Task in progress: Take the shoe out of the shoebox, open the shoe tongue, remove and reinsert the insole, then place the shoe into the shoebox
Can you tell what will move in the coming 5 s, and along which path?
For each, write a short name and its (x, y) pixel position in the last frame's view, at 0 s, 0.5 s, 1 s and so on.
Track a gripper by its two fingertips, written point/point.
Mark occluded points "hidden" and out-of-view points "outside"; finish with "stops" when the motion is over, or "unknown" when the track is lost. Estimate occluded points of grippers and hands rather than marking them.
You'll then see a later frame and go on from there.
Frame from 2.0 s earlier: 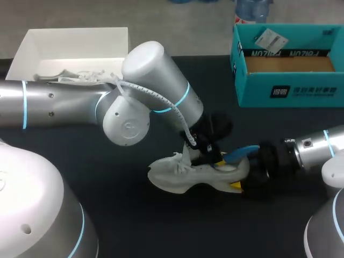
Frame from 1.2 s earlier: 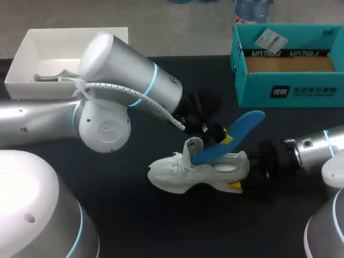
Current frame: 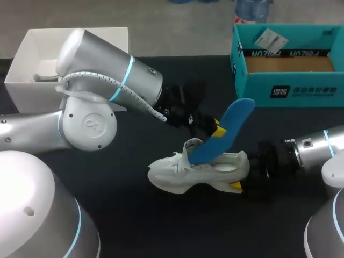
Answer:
blue and black insole: (223, 135) (232, 125) (239, 116) (230, 109) (219, 101) (215, 106) (210, 110) stops
robot's left gripper: (223, 132)/(223, 133) (229, 127)/(229, 128) (240, 108)/(241, 109) (227, 102)/(227, 102) (214, 92)/(214, 92) (212, 96)/(212, 96) (206, 100)/(206, 100) stops
robot's right gripper: (230, 186)/(228, 166) (230, 186)/(228, 166) (230, 186)/(228, 166) (230, 186)/(228, 166) (230, 186)/(228, 166) (230, 186)/(228, 166) (230, 186)/(228, 166) (230, 186)/(228, 166) (232, 187)/(230, 164) (235, 181)/(233, 160) (236, 180)/(237, 157)

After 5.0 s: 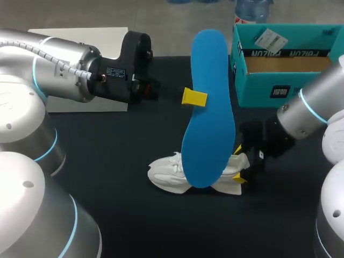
white sneaker: (199, 173) (199, 173) (199, 173) (199, 173) (199, 173) (199, 173) (199, 173) (199, 173) (199, 173) (199, 173) (196, 166)
robot's right gripper: (236, 180)/(237, 157) (239, 173)/(240, 151) (238, 168)/(239, 146) (234, 167)/(236, 145) (232, 167)/(234, 145) (234, 167)/(235, 145) (230, 167)/(232, 145) (225, 159)/(227, 137) (214, 160)/(215, 139) (210, 165)/(211, 152) (211, 162)/(211, 161)

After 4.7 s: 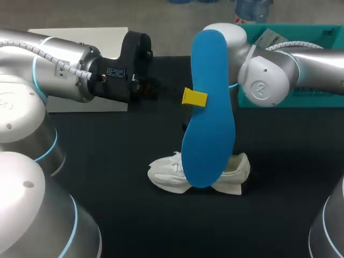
white sneaker: (199, 173) (194, 161) (191, 152) (192, 147) (195, 143) (199, 139) (202, 141) stops
robot's right gripper: (211, 165)/(211, 159) (209, 161)/(209, 160) (205, 146)/(205, 146) (204, 146)/(205, 146) (203, 144)/(205, 144) (207, 142)/(208, 142) (210, 146)/(211, 146) (207, 147)/(212, 147) (197, 144)/(218, 147) (201, 140)/(226, 142) (199, 130)/(221, 137)

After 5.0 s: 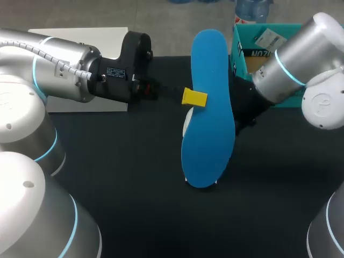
blue and black insole: (209, 111) (208, 104) (205, 101) (203, 95) (203, 91) (205, 94) (206, 97) (207, 99) stops
robot's left gripper: (205, 100)/(205, 100) (205, 100)/(205, 100) (201, 101)/(201, 101) (199, 97)/(199, 98) (199, 93)/(199, 95) (202, 97)/(202, 99) (202, 98)/(202, 99) (202, 100)/(202, 101) (202, 100)/(202, 101) (198, 106)/(198, 108) (204, 99)/(203, 100)
robot's right gripper: (199, 130)/(221, 137) (210, 119)/(226, 130) (217, 116)/(229, 128) (217, 114)/(228, 125) (222, 103)/(229, 119) (231, 92)/(231, 110) (228, 87)/(228, 105) (226, 85)/(225, 105) (231, 74)/(231, 96) (232, 70)/(231, 93) (222, 70)/(222, 94)

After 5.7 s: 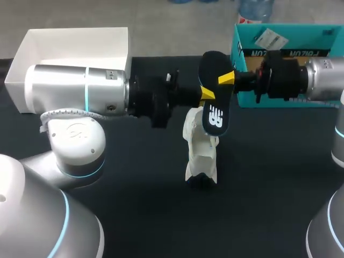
blue and black insole: (216, 92) (216, 94) (216, 99) (214, 103) (211, 105) (208, 106) (207, 106) (207, 105) (207, 105) (209, 105) (210, 104)
robot's left gripper: (214, 97)/(213, 98) (212, 92)/(207, 102) (209, 74)/(190, 98) (212, 72)/(184, 93) (220, 66)/(187, 80) (229, 61)/(192, 71) (228, 62)/(191, 65) (234, 61)/(197, 64) (234, 61)/(197, 66) (225, 64)/(191, 75) (217, 62)/(187, 78)
robot's right gripper: (218, 82)/(218, 84) (219, 84)/(219, 86) (219, 90)/(219, 91) (216, 93)/(216, 94) (213, 95)/(213, 96) (209, 95)/(209, 97) (208, 95)/(209, 96) (209, 94)/(209, 95) (210, 95)/(210, 96) (211, 93)/(211, 95) (212, 93)/(212, 94)

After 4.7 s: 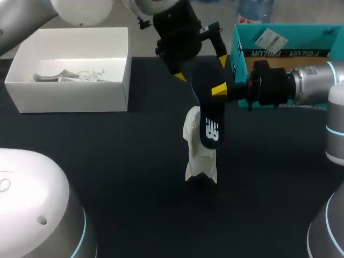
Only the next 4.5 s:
robot's left gripper: (221, 64)/(188, 77) (214, 61)/(187, 78) (207, 67)/(185, 87) (206, 65)/(189, 87) (203, 73)/(193, 92) (209, 83)/(207, 91) (212, 85)/(211, 87) (210, 86)/(209, 87) (207, 91)/(206, 93) (202, 92)/(201, 94)
robot's right gripper: (212, 93)/(212, 94) (212, 93)/(212, 94) (213, 91)/(213, 92) (215, 93)/(215, 94) (216, 90)/(216, 91) (215, 89)/(215, 90) (214, 89)/(214, 90) (213, 90)/(213, 91) (224, 89)/(224, 102) (248, 96)/(254, 117)

